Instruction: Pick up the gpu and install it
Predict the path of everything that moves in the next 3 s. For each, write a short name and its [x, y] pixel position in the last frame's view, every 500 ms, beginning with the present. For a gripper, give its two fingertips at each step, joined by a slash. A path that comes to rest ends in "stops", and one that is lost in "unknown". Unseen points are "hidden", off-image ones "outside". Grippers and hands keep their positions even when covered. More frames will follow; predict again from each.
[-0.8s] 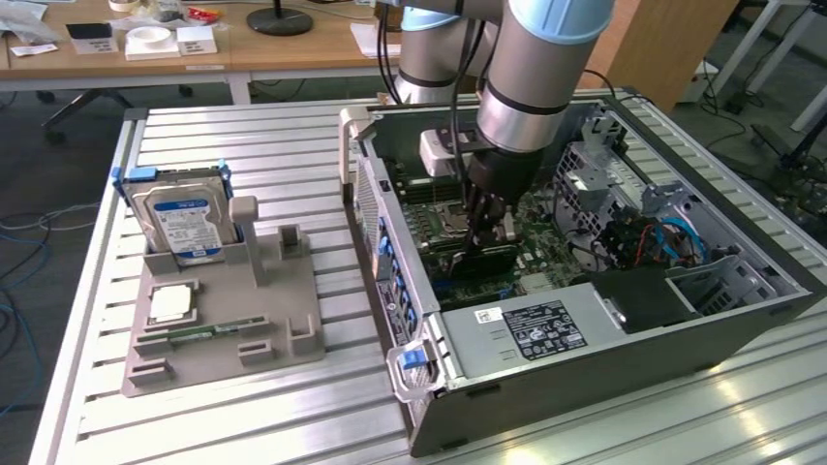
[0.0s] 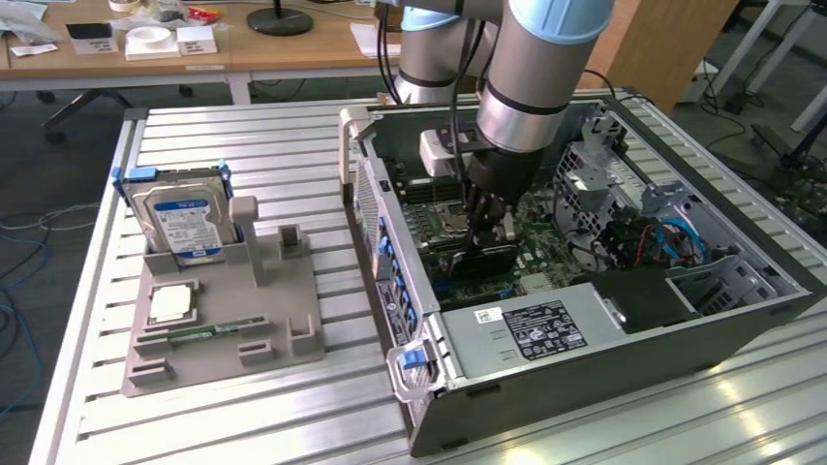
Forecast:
black robot gripper: [472, 256]/[470, 247] [472, 250]/[470, 239] [472, 244]/[470, 231] [472, 238]/[471, 223] [475, 231]/[473, 217] [477, 224]/[475, 210] [479, 217]/[477, 203]

